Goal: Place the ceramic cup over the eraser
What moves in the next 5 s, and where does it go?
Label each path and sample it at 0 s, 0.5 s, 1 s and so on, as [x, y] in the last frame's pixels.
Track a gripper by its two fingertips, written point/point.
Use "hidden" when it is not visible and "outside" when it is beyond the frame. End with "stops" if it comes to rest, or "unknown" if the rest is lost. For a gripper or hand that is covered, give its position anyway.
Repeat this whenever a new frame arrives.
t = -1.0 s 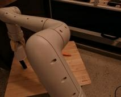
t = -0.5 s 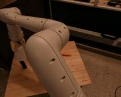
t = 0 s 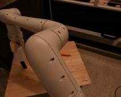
white ceramic cup: [19, 54] [19, 54] [19, 54] [19, 53] [21, 54] [21, 56] [21, 57] [21, 58] [20, 59] [21, 60] [21, 61]
robot's right gripper: [19, 50]/[20, 49] [19, 50]/[20, 50] [18, 50]/[19, 49] [18, 49]/[19, 48] [20, 49]/[21, 49] [21, 51]/[21, 50] [20, 53]/[21, 52] [21, 54]/[21, 53] [20, 55]/[21, 54] [20, 56]/[21, 55] [20, 56]/[21, 56]

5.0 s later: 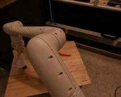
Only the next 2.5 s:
white ceramic cup: [21, 61] [21, 61] [22, 61] [24, 62] [23, 64] [23, 63]
robot's right gripper: [20, 56]/[21, 56] [18, 59]/[23, 55] [16, 61]/[26, 52] stops

